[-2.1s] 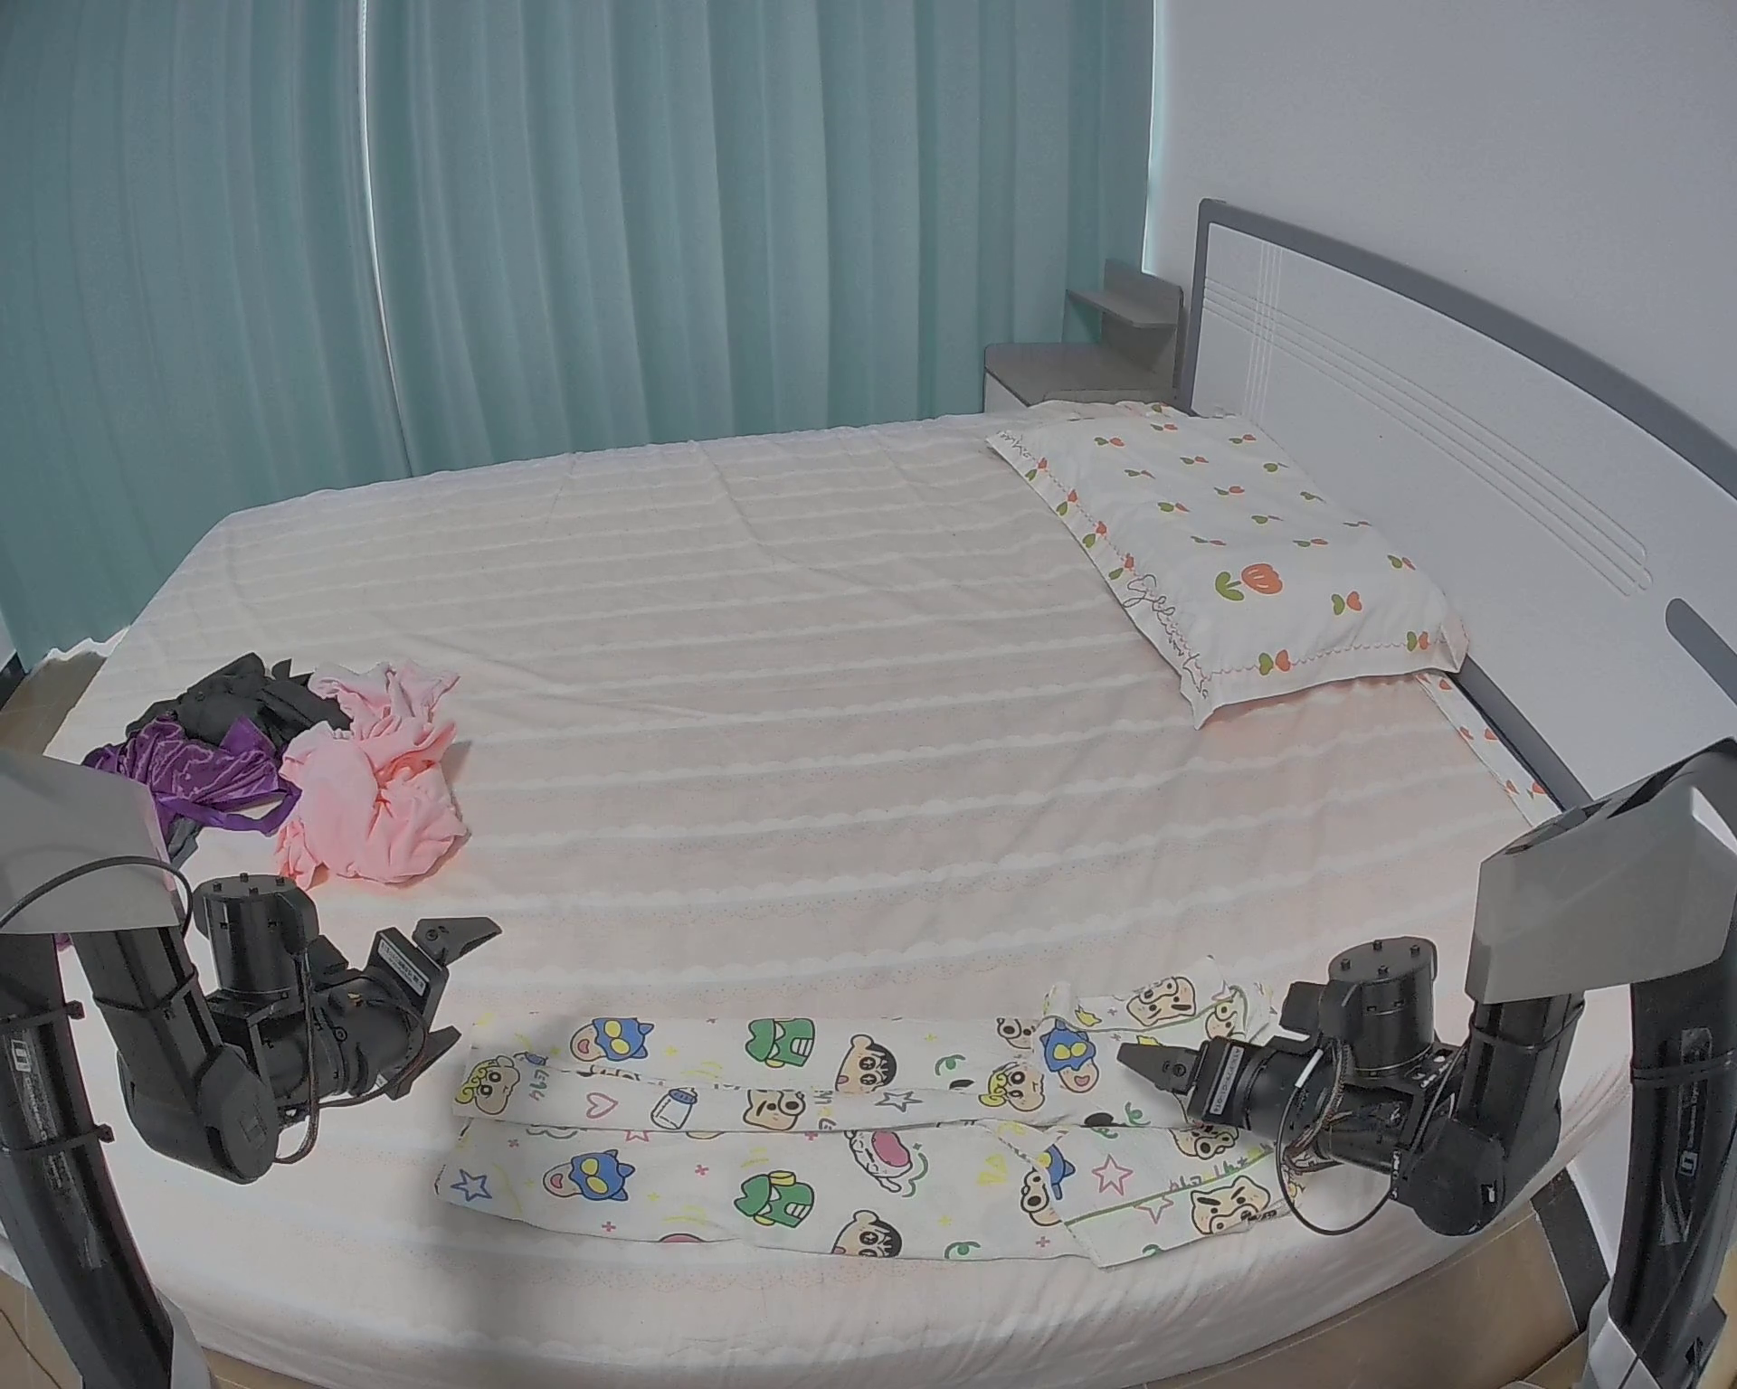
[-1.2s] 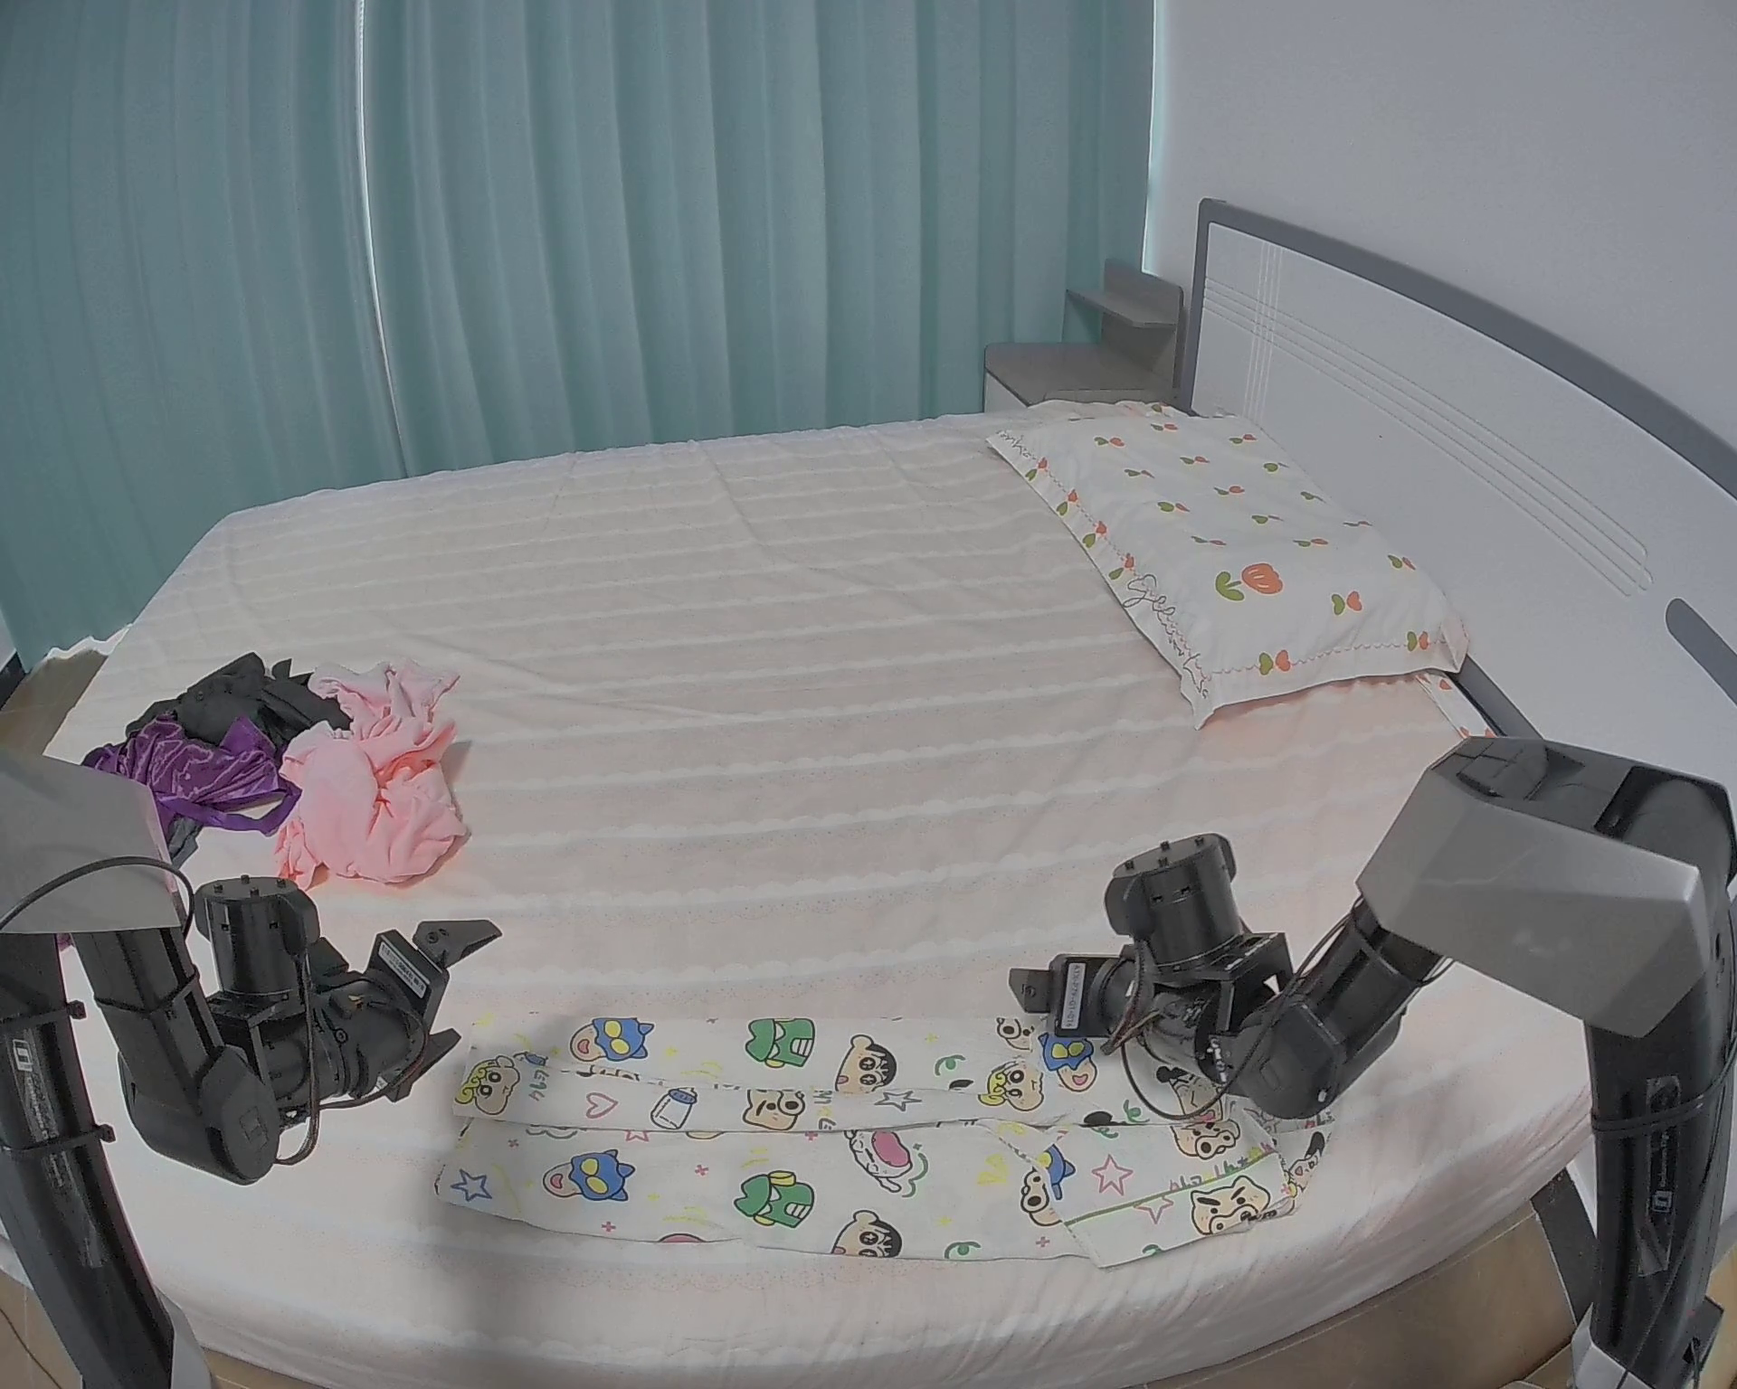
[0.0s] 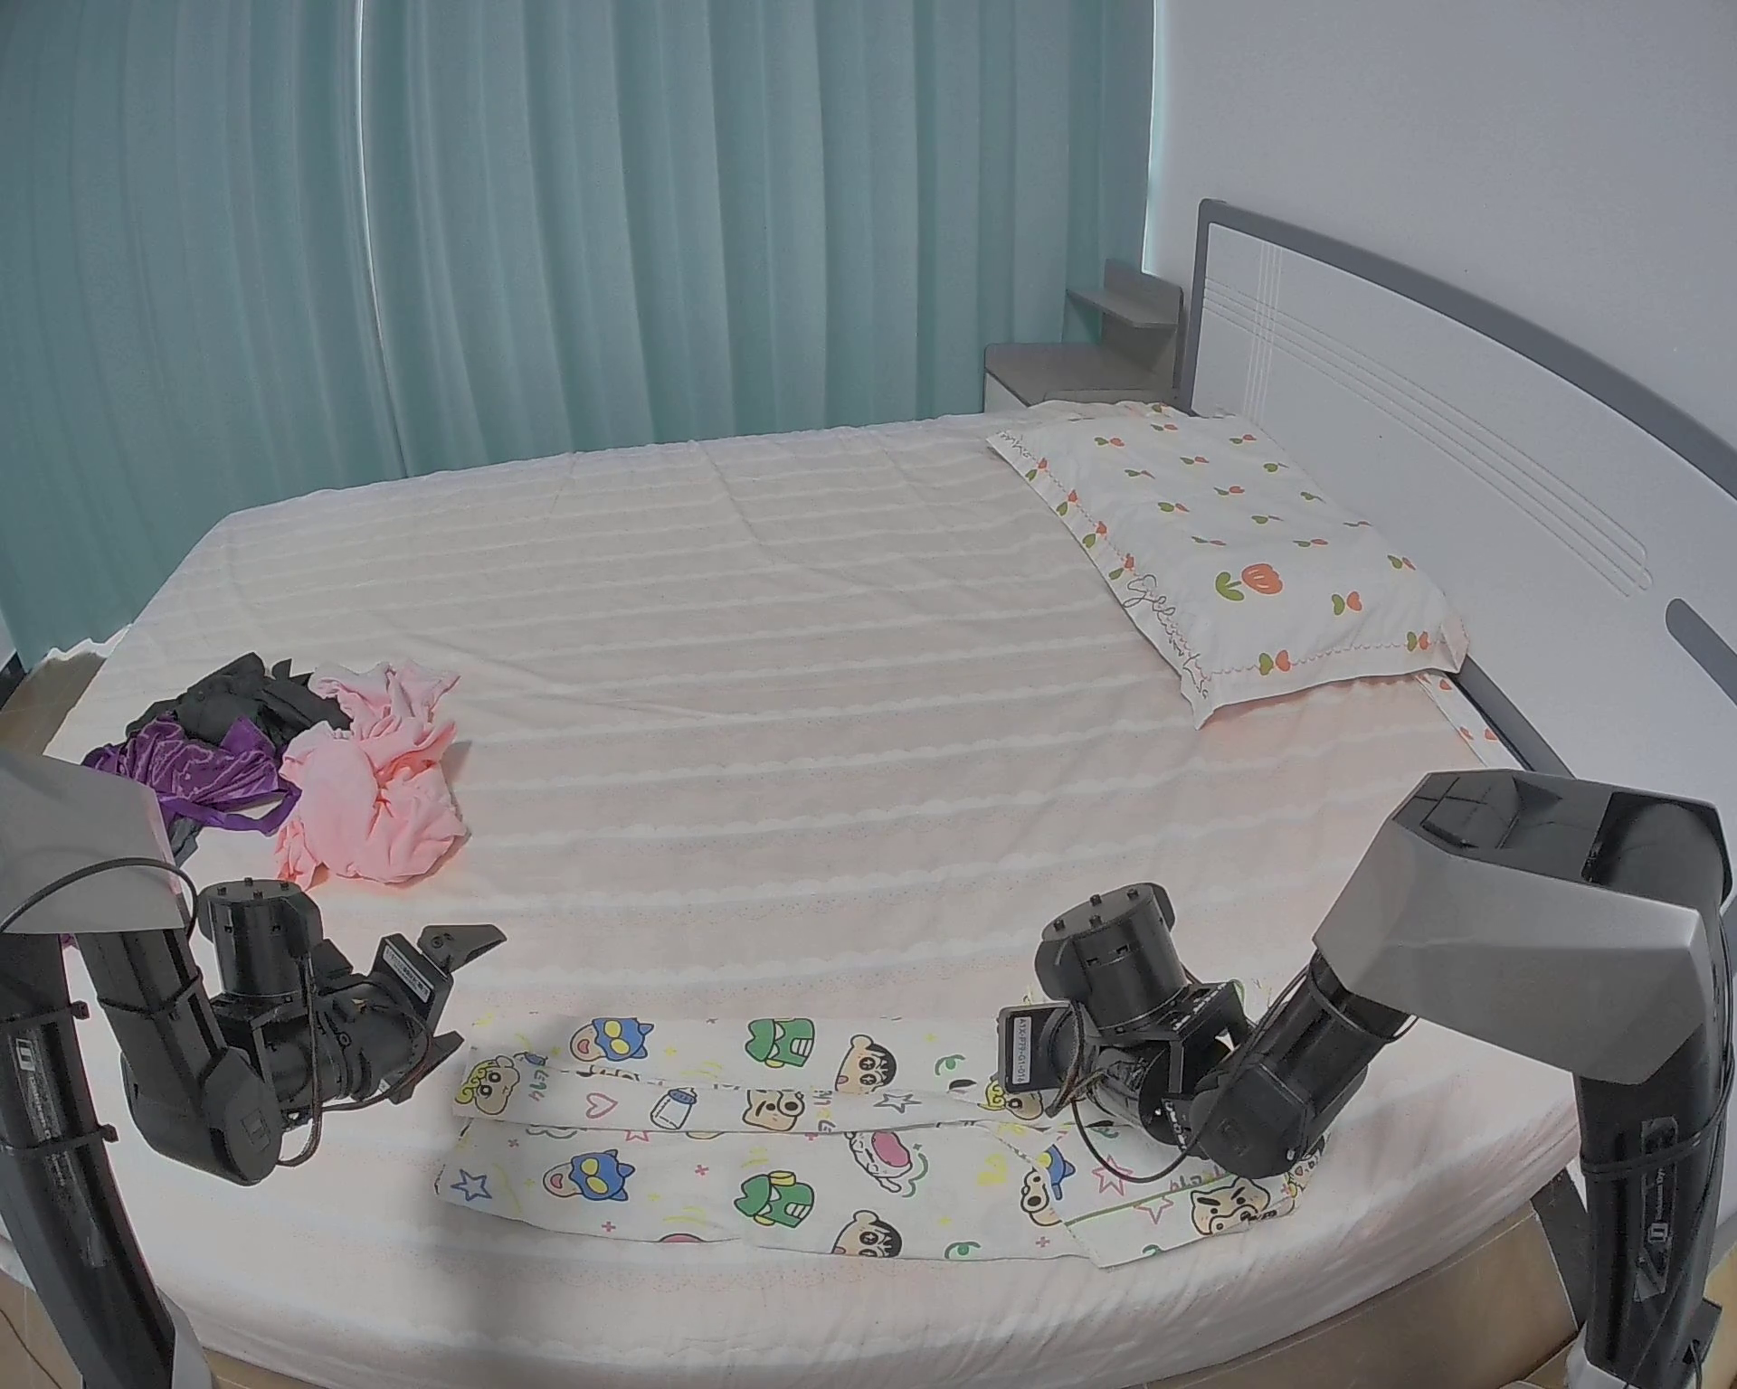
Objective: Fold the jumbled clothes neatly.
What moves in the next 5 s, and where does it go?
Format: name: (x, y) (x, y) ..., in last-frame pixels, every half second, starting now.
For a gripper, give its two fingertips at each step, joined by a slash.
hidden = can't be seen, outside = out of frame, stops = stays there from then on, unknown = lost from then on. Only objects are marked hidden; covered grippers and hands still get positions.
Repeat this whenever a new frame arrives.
white cartoon-print shirt: (896, 1129) (896, 1129) (896, 1129) (895, 1125) (893, 1110) (886, 1072) (937, 1063) (955, 1069) stops
robot's left gripper: (457, 1035)/(497, 938) (458, 1035)/(498, 938) (458, 1035)/(498, 938) (456, 1044)/(496, 946) (464, 1065)/(513, 973) (478, 1066)/(528, 976) (487, 1058)/(537, 969) (514, 1018)/(586, 959) (566, 1017)/(653, 986) (558, 1037)/(650, 1021) (546, 1040)/(641, 1032)
robot's right gripper: (1040, 1013)/(1046, 1013) (1015, 1029)/(1043, 1026) (999, 992)/(1127, 1007) (1076, 996)/(1186, 1043) (1148, 980)/(1249, 1040) (1162, 1018)/(1258, 1073) (1162, 1022)/(1258, 1076) (1162, 1025)/(1258, 1079) (1157, 1040)/(1255, 1091) stops

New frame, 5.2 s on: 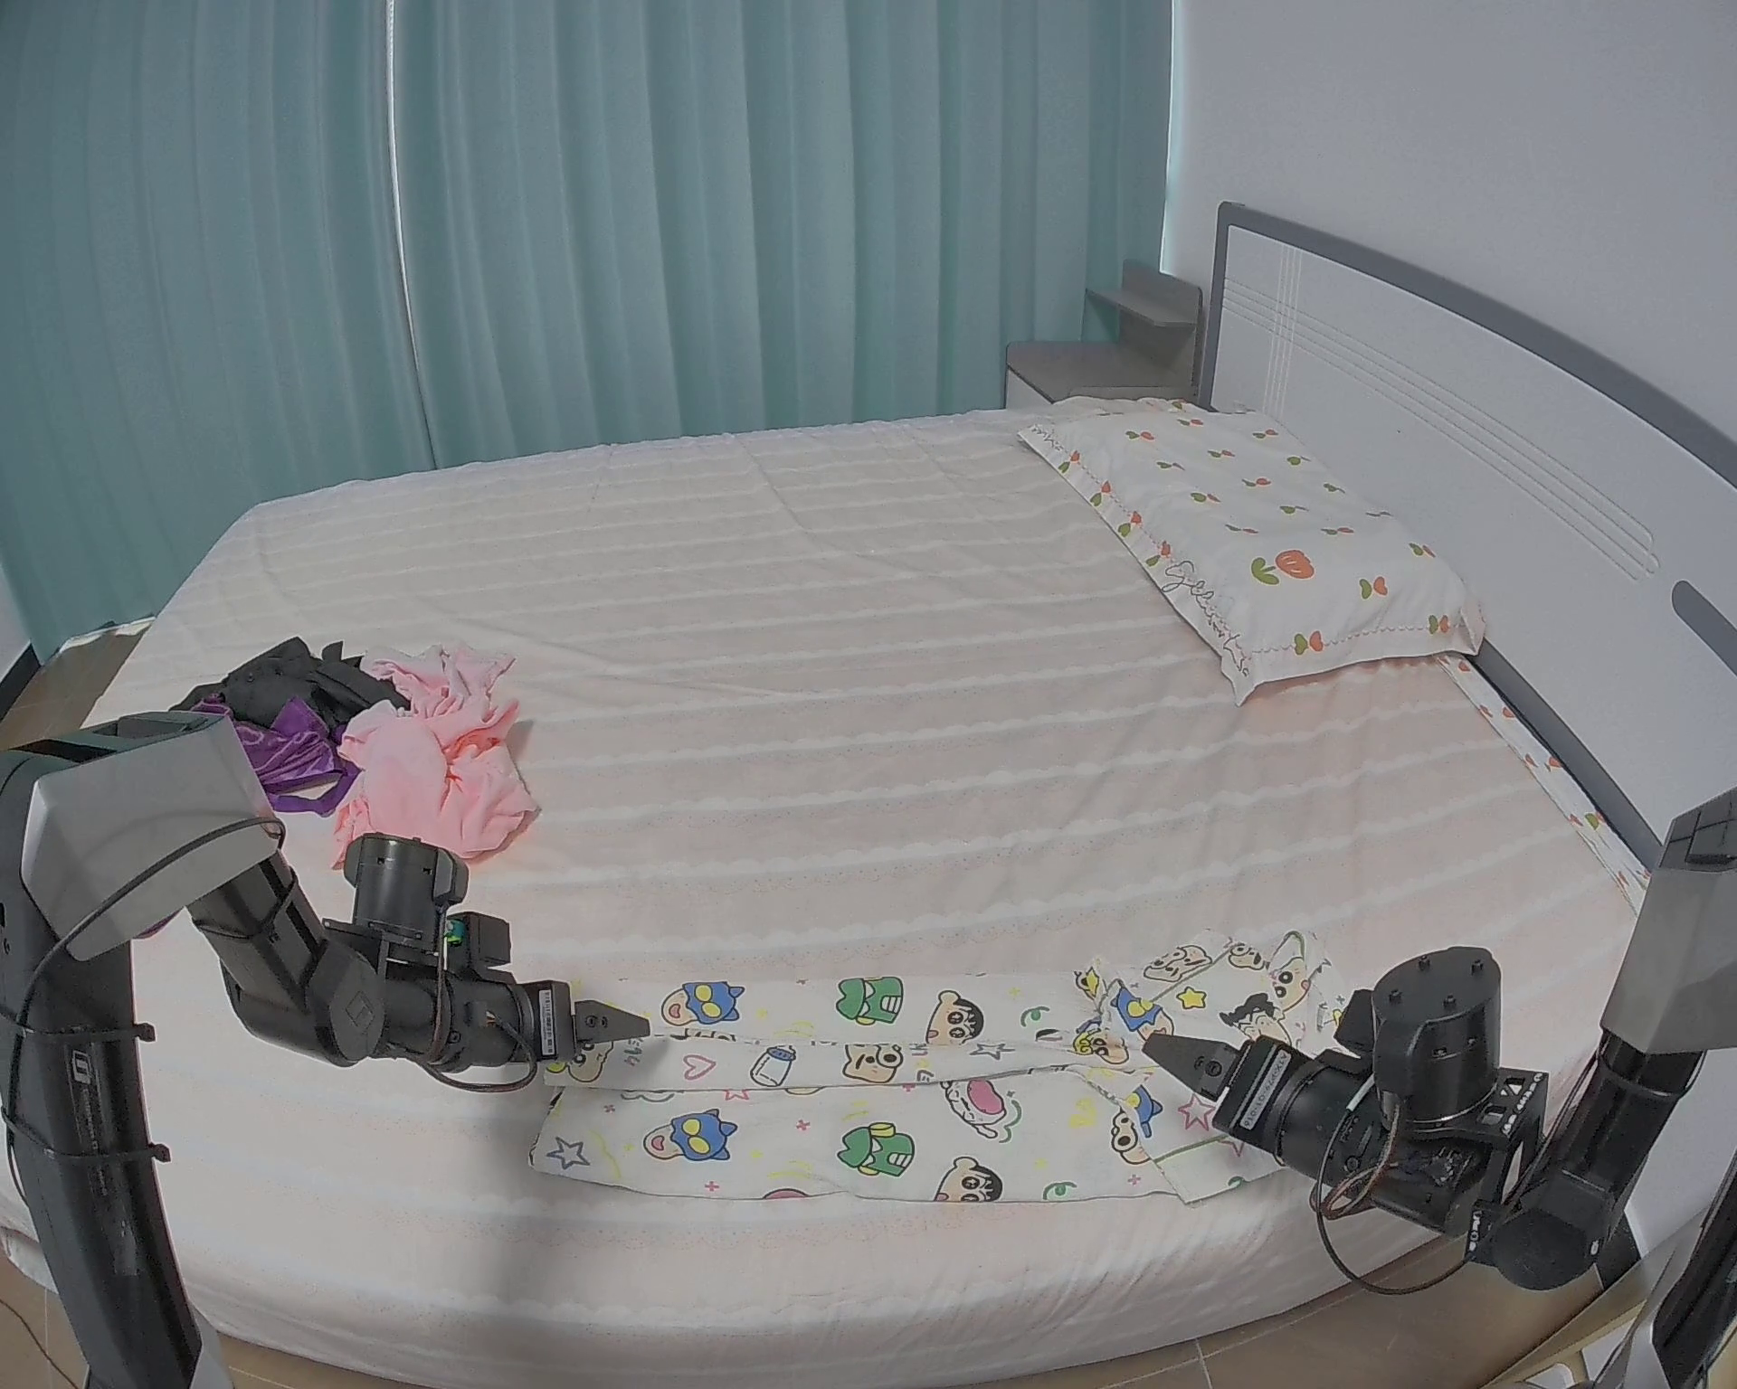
robot's left gripper: (550, 1036)/(645, 1028) (583, 1035)/(613, 1032) (592, 1010)/(597, 1010) (608, 932)/(613, 931) (614, 948)/(618, 947) (562, 992)/(657, 967) (556, 974)/(645, 946) (572, 991)/(659, 964) (576, 1000)/(662, 973) (606, 980)/(637, 971) (613, 959)/(617, 958)

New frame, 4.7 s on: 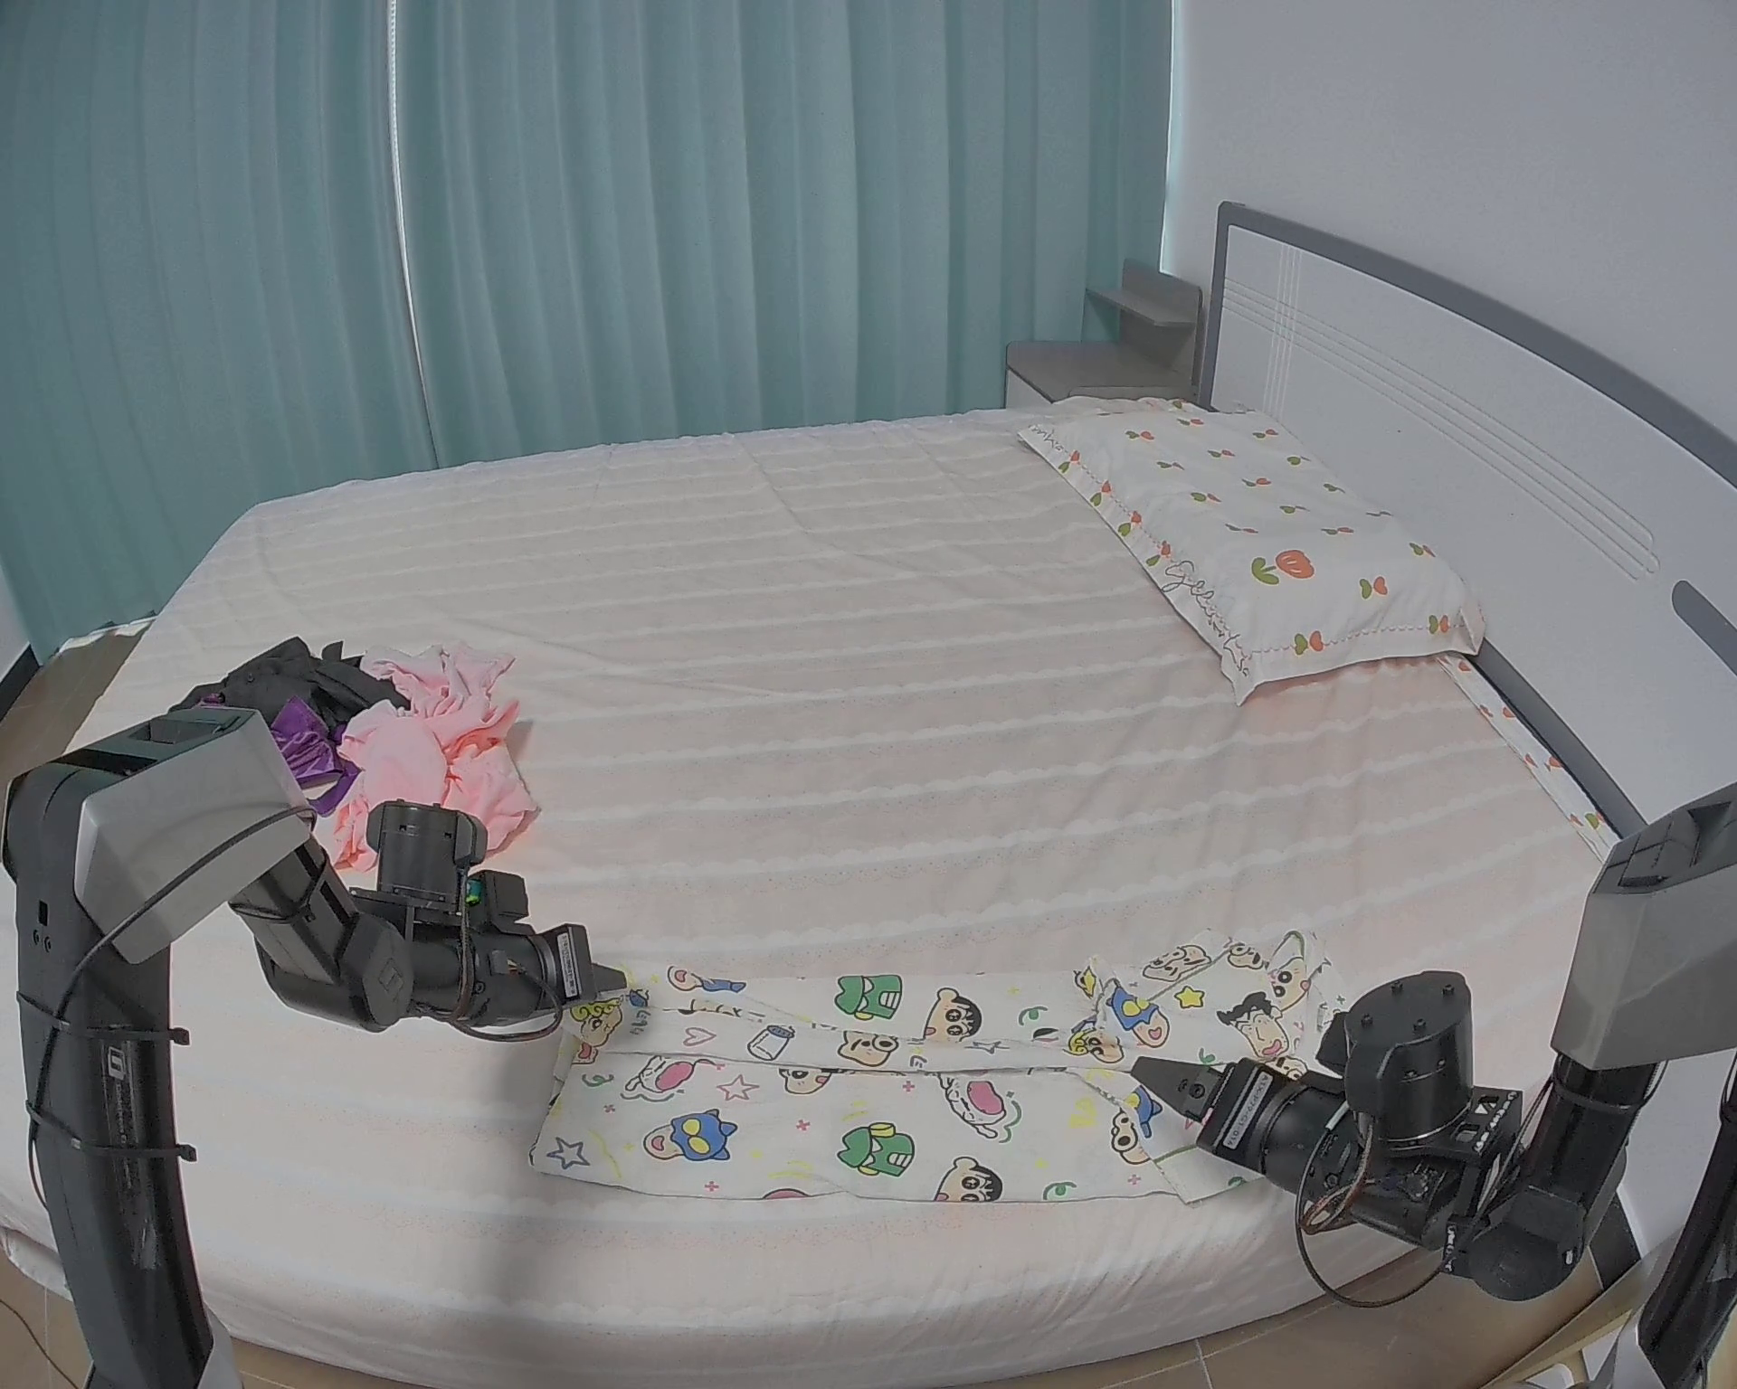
white cartoon-print shirt: (961, 1080) (955, 1076) (944, 1069) (928, 1061) (942, 1069) (956, 1078) stops
robot's left gripper: (618, 982)/(622, 981) (603, 931)/(607, 930) (612, 878)/(616, 877) (617, 834)/(620, 832) (593, 903)/(598, 902) (579, 980)/(584, 979) (572, 1066)/(576, 1067) (565, 1102)/(594, 1105) (523, 1090)/(604, 1064) (560, 1076)/(646, 1049) (529, 1076)/(621, 1053)

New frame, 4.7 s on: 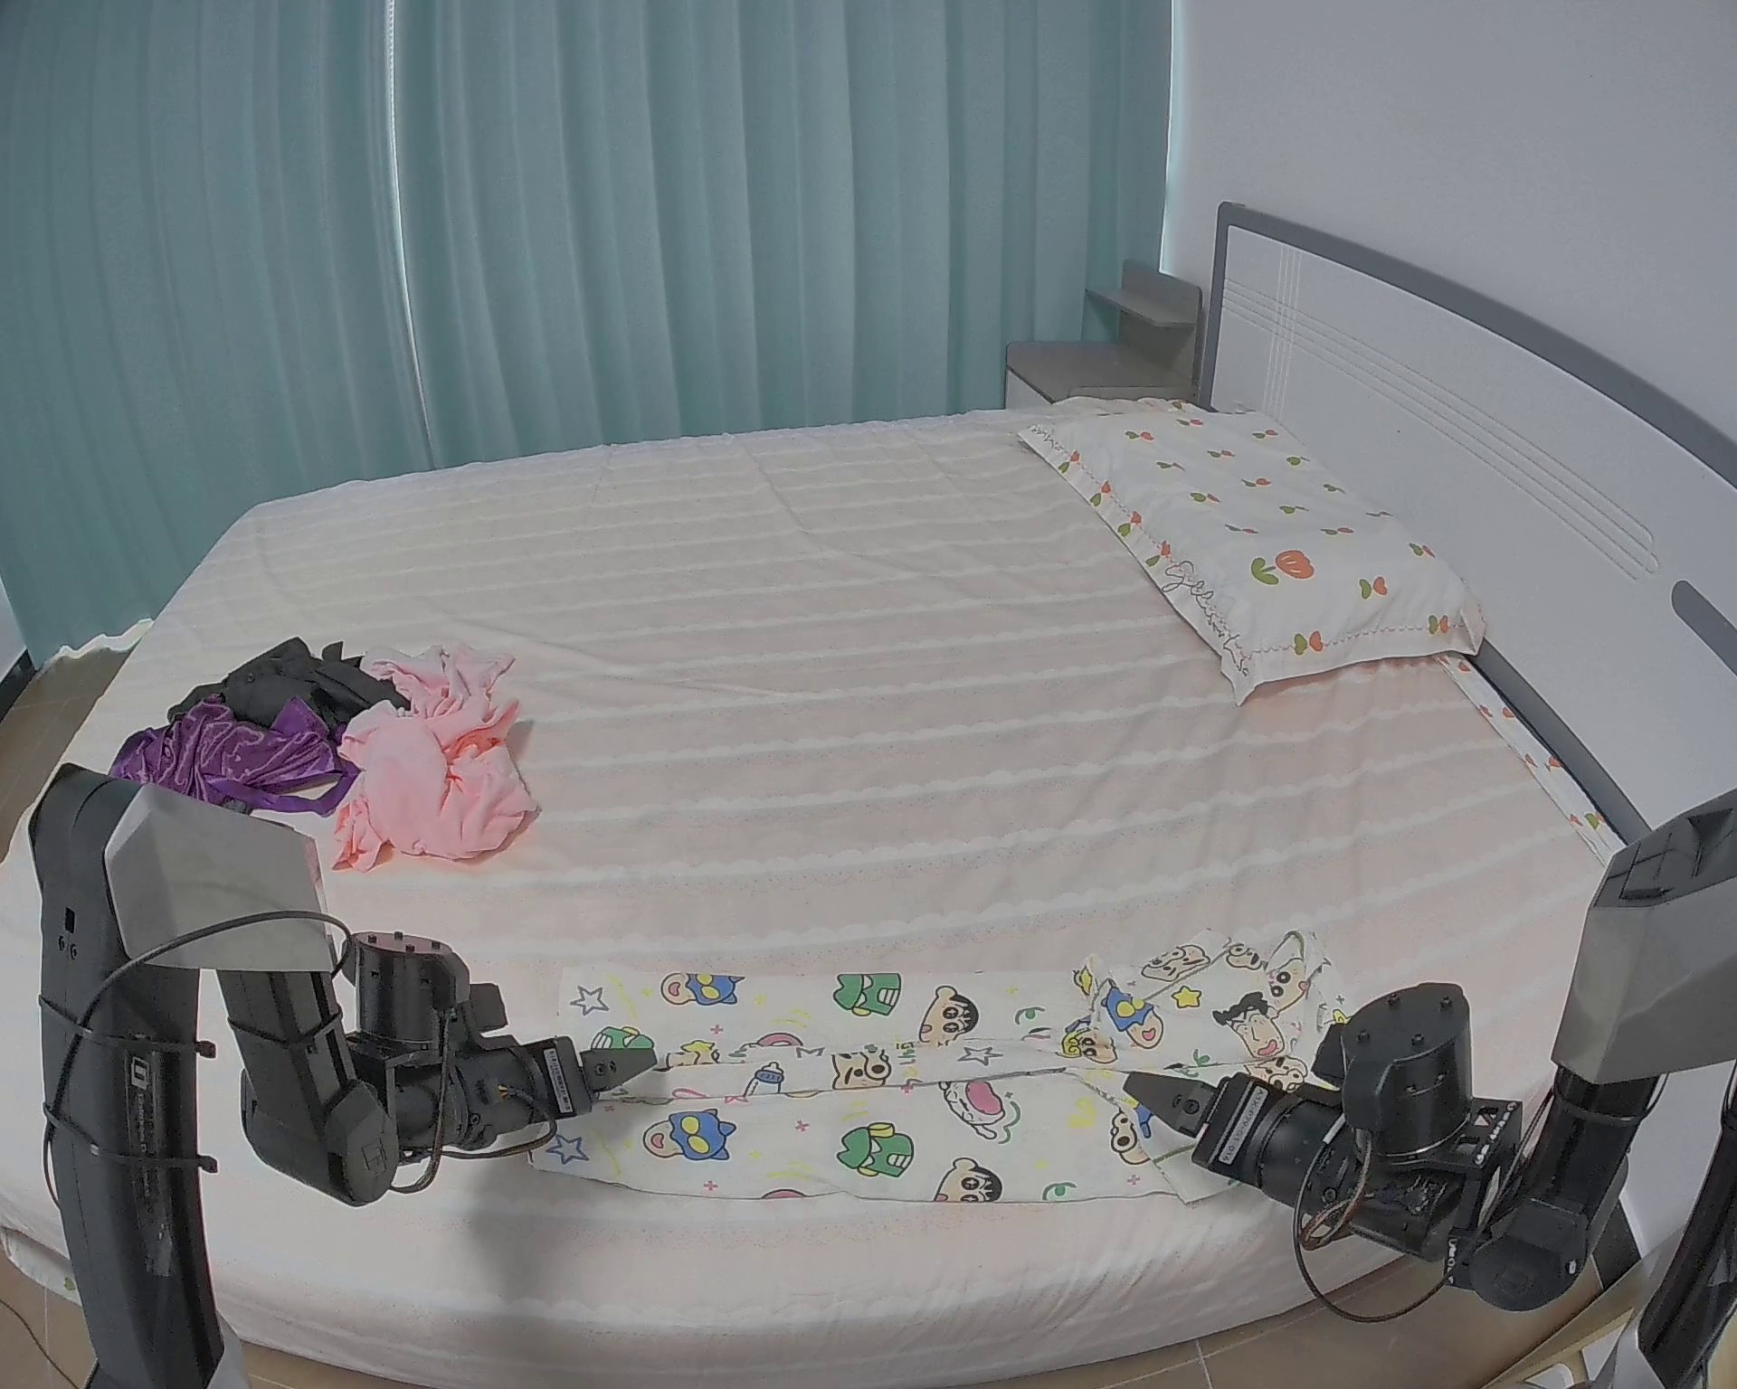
white cartoon-print shirt: (961, 1080) (959, 1080) (957, 1080) (955, 1080) (857, 1064) (759, 1048) (701, 1040) (703, 1043) (704, 1046) (712, 1053) (727, 1064)
robot's left gripper: (551, 1072)/(644, 1053) (528, 1067)/(620, 1044) (564, 1064)/(665, 1061) (621, 1062)/(630, 1061) (560, 1016)/(569, 1015) (410, 961)/(418, 957) (223, 865)/(230, 860) (275, 835)/(283, 833) (547, 901)/(559, 901) (778, 961)/(791, 960) (753, 977)/(892, 950)

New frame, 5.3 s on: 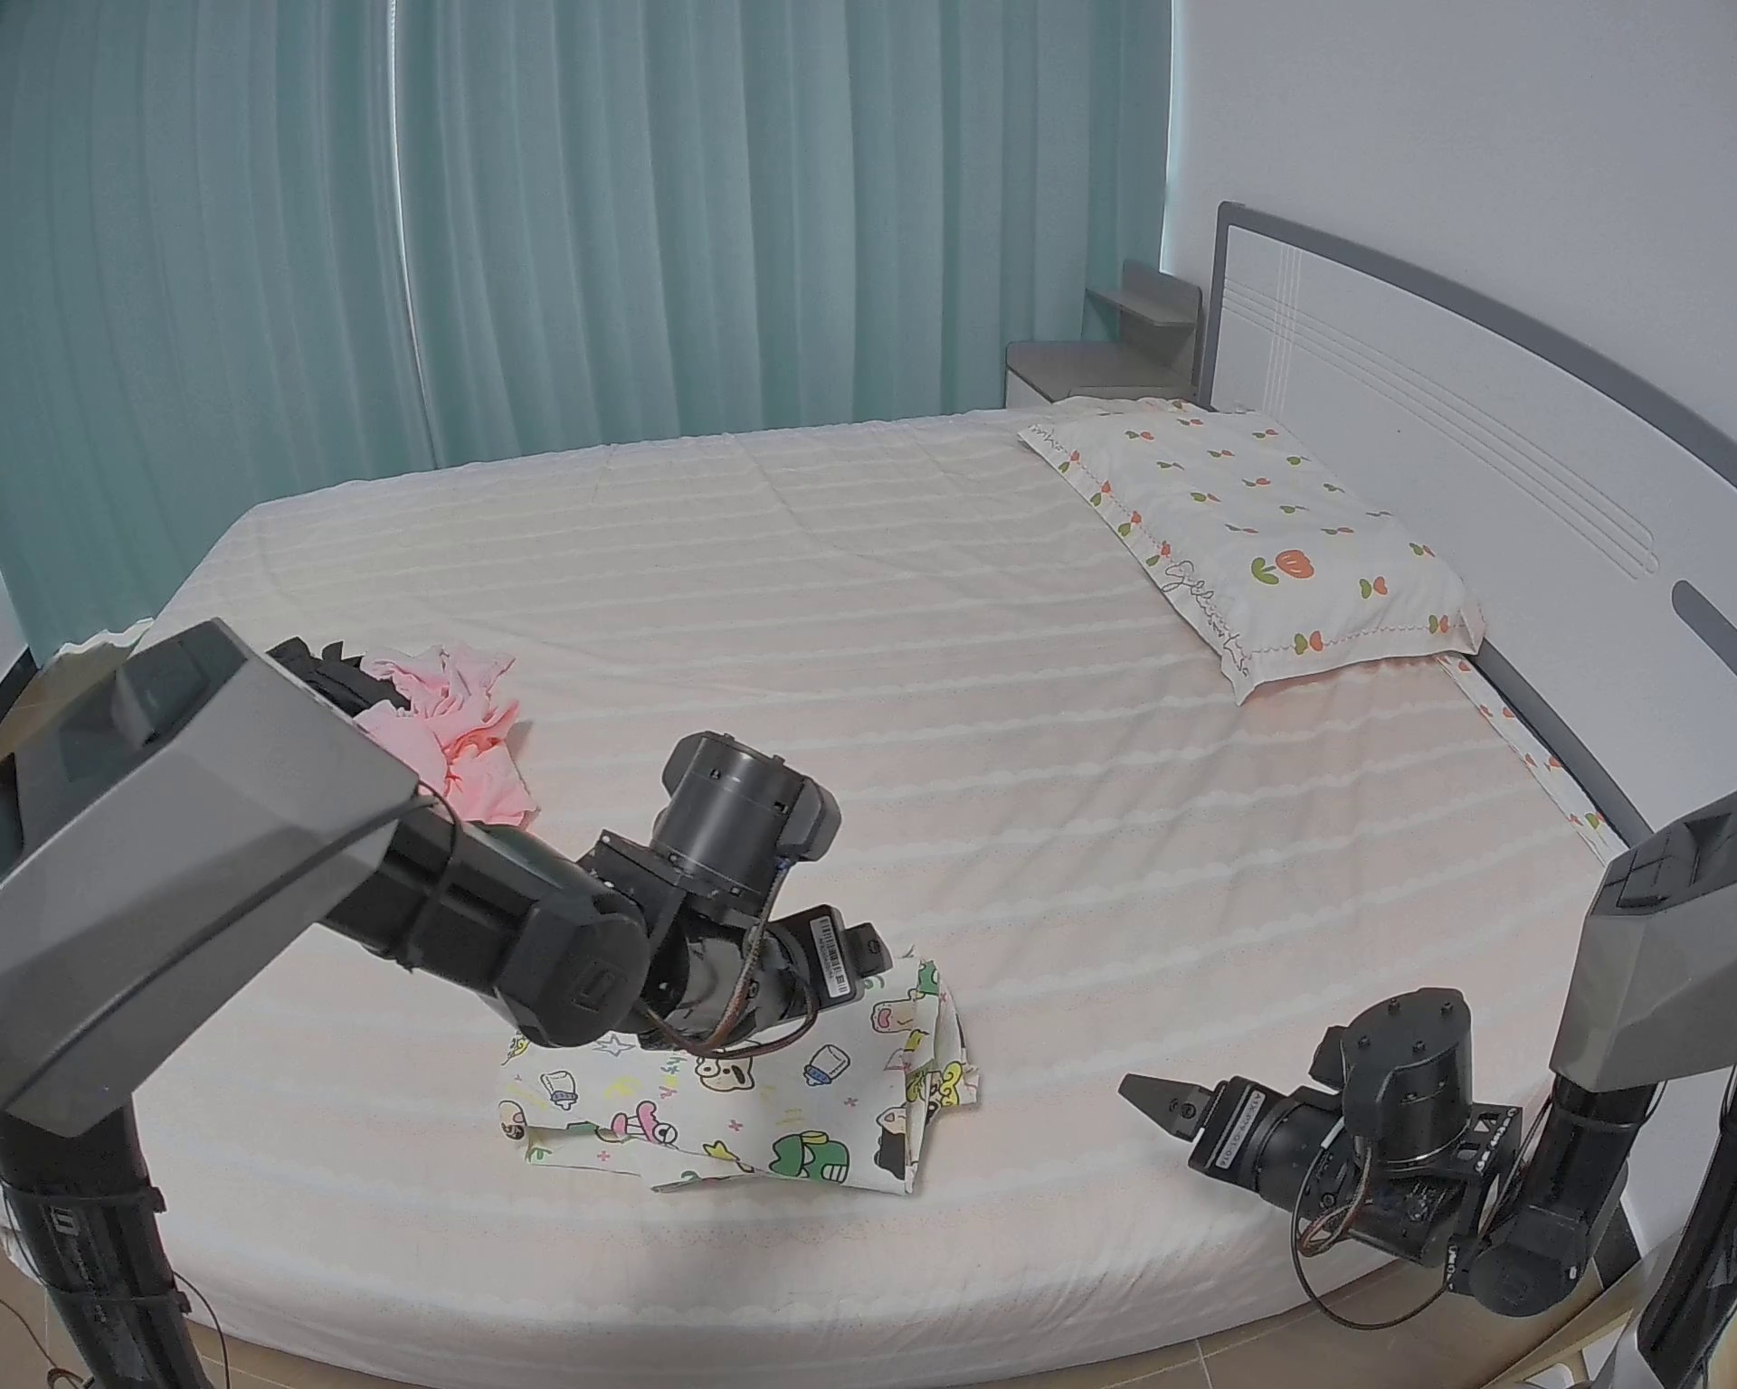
white cartoon-print shirt: (735, 1069) (738, 1031) (746, 1020) (841, 1022) (905, 1029) (909, 1039) (917, 1040) (917, 1045) (917, 1049) (917, 1075) (917, 1104)
robot's left gripper: (729, 1010)/(870, 965) (638, 1046)/(767, 975) (565, 999)/(631, 895) (559, 1005)/(621, 903) (569, 1023)/(629, 924) (569, 1030)/(630, 932) (568, 1033)/(630, 935) (571, 1043)/(632, 946) (581, 1053)/(641, 957) (596, 1055)/(654, 963) (598, 1062)/(657, 972)
robot's right gripper: (1131, 1081)/(1229, 1123) (1123, 1091)/(1222, 1130) (1095, 1071)/(1196, 1109) (1011, 1051)/(1116, 1075) (1005, 1084)/(1109, 1099) (1059, 1103)/(1069, 1104) (1104, 1099)/(1109, 1099) (1082, 1100)/(1156, 1100) (1082, 964)/(1182, 983) (1071, 931)/(1164, 958) (1045, 967)/(1139, 988)

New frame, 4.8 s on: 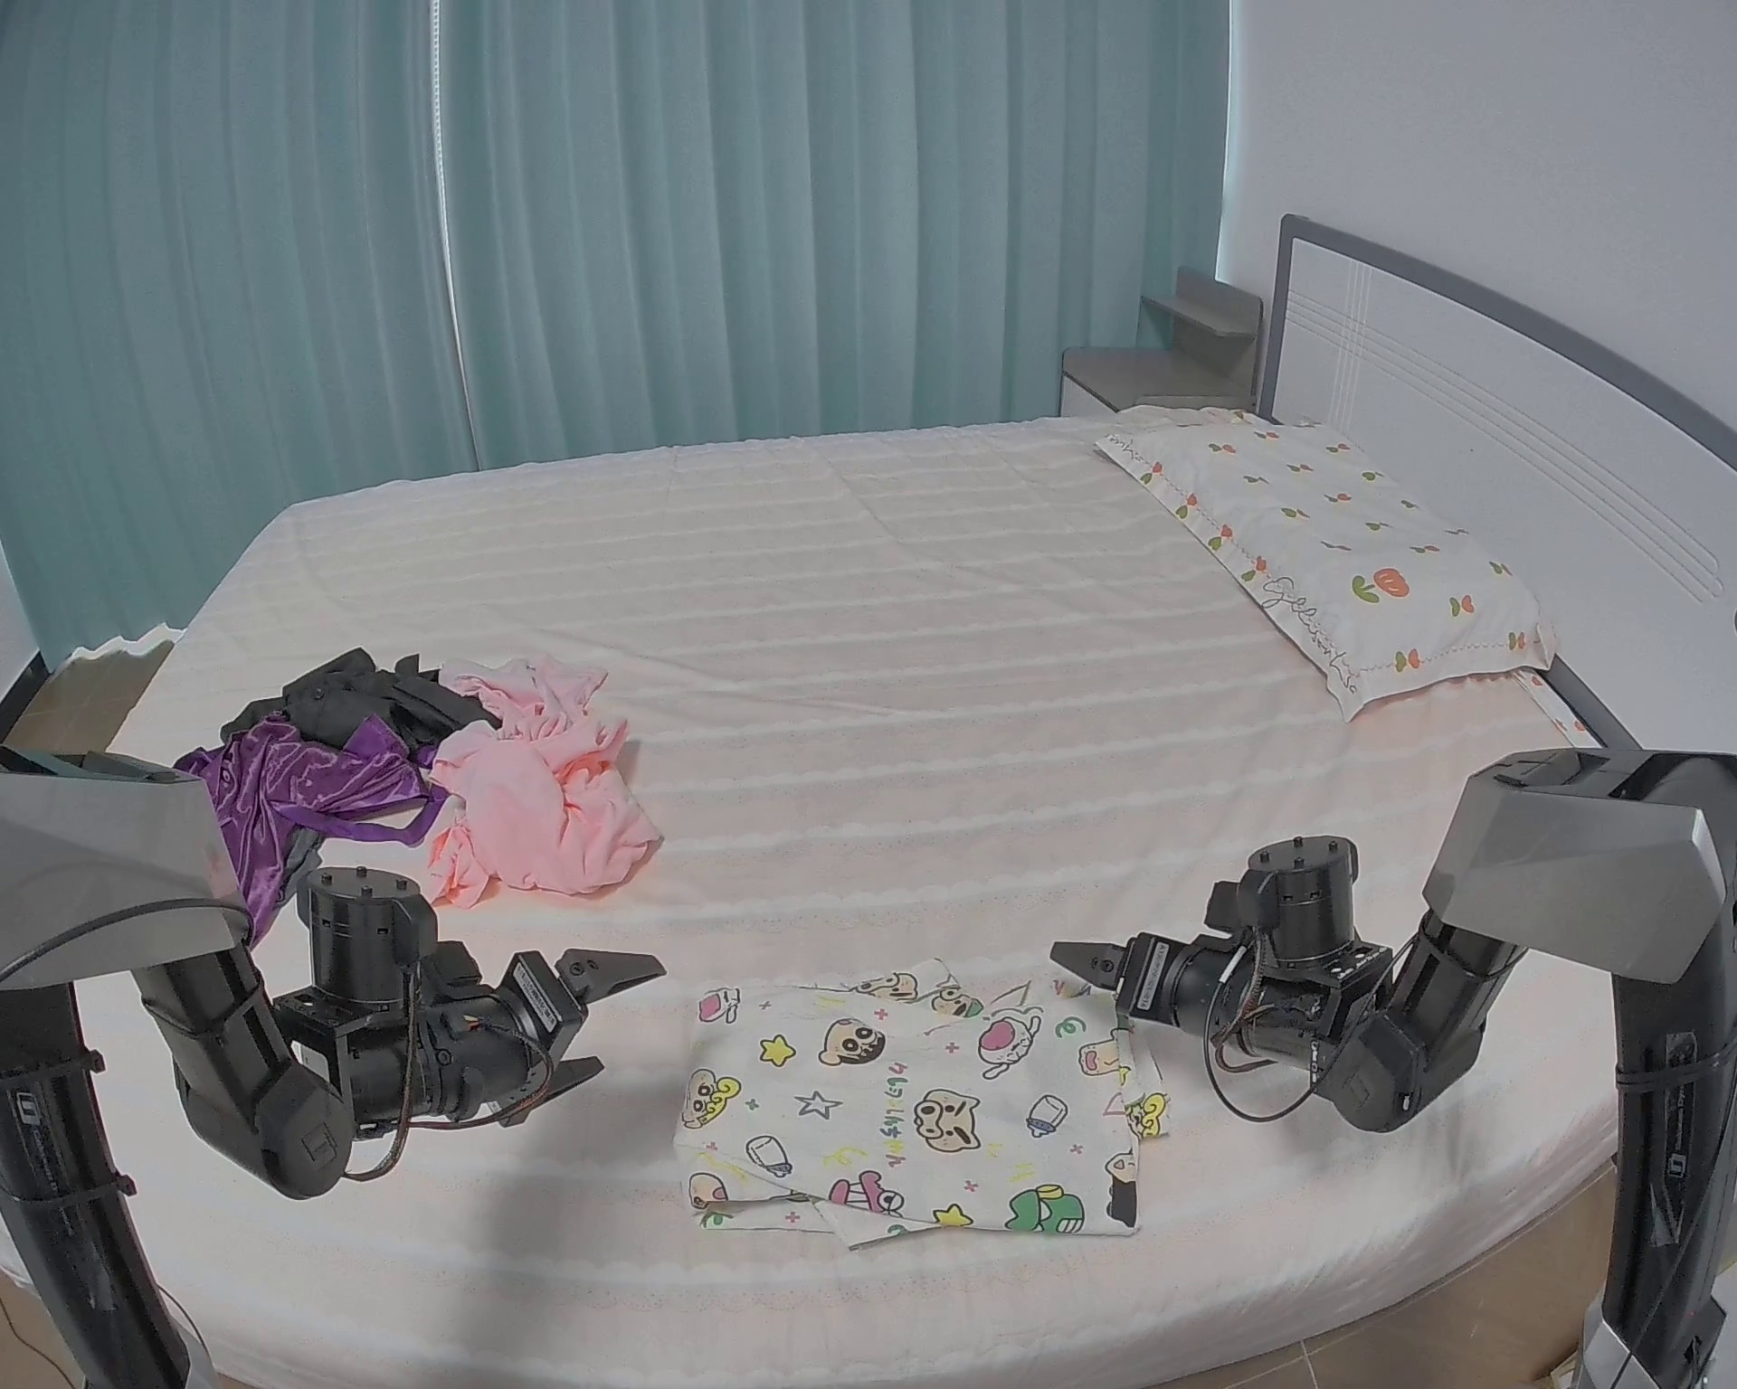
robot's left gripper: (598, 1061)/(657, 970) (598, 1063)/(657, 972) (598, 1064)/(656, 973) (597, 1067)/(656, 976) (597, 1067)/(656, 976) (597, 1066)/(656, 976) (608, 1054)/(685, 979) (682, 1079)/(793, 1060) (696, 1094)/(808, 1081) (779, 1092)/(792, 1090) (775, 1074)/(789, 1072)
robot's right gripper: (1056, 952)/(1149, 976) (1034, 981)/(1129, 1001) (1071, 995)/(1075, 996) (1102, 963)/(1106, 964) (1119, 945)/(1123, 946) (1112, 950)/(1131, 955) (1091, 954)/(1190, 981) (1051, 1030)/(1150, 1054) (1018, 1039)/(1116, 1060) (1046, 1058)/(1052, 1059) (1049, 1055)/(1055, 1056)

